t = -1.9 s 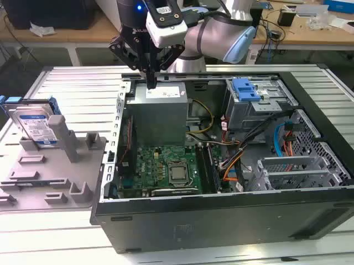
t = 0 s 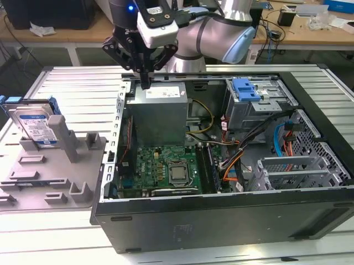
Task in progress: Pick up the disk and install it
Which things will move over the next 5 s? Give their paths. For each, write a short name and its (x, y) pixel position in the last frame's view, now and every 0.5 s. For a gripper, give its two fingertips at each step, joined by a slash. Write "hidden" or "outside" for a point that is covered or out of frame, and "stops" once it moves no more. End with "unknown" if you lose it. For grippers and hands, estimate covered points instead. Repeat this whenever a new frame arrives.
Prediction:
gripper: (147, 87)/(146, 87) (139, 87)/(139, 87) (131, 87)/(131, 87) (123, 86)/(123, 86) (116, 86)/(116, 86) (109, 85)/(109, 85) (101, 85)/(101, 85) (94, 85)/(94, 85) (86, 84)/(85, 84) (78, 84)/(78, 84) (72, 83)/(72, 83)

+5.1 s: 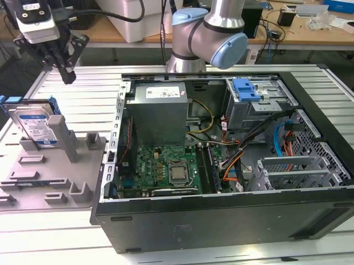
gripper: (70, 83)/(69, 83) (62, 82)/(61, 82) (55, 82)/(55, 82) (48, 83)/(47, 83) (39, 83)/(39, 83) (31, 83)/(31, 83) (22, 83)/(22, 83) (13, 83)/(13, 83) (7, 83)/(7, 83) stops

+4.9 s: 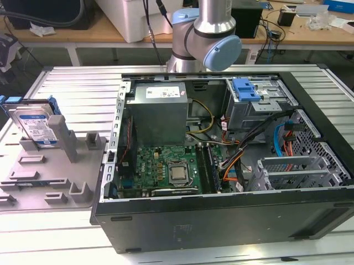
gripper: (7, 83)/(7, 83) (7, 83)/(7, 83) (7, 83)/(7, 83) (7, 83)/(7, 83) (7, 83)/(7, 83) (7, 83)/(7, 83) (7, 83)/(6, 83) (6, 83)/(6, 83) (6, 83)/(5, 83) (7, 83)/(3, 83) (12, 82)/outside

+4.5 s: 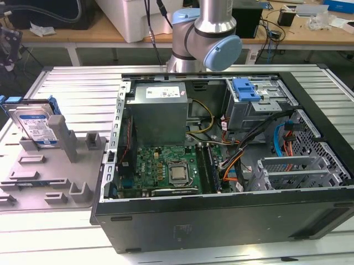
gripper: (7, 83)/(3, 83) (12, 82)/outside (15, 80)/outside (16, 79)/outside (16, 80)/outside (15, 80)/outside (14, 80)/outside (14, 81)/outside (13, 81)/outside (12, 82)/outside (11, 82)/outside

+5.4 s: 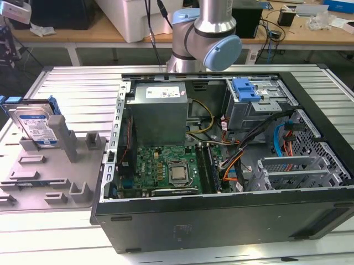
gripper: (10, 83)/outside (10, 83)/outside (9, 84)/outside (9, 84)/outside (10, 83)/(0, 96) (10, 83)/(1, 96) (11, 84)/(2, 97) (12, 85)/(3, 99) (13, 87)/(4, 100) (14, 88)/(5, 101) (15, 90)/(6, 103)

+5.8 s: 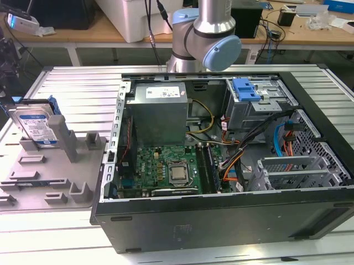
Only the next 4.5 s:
gripper: (16, 92)/(8, 106) (17, 94)/(9, 107) (18, 96)/(10, 109) (19, 97)/(11, 111) (19, 99)/(12, 112) stops

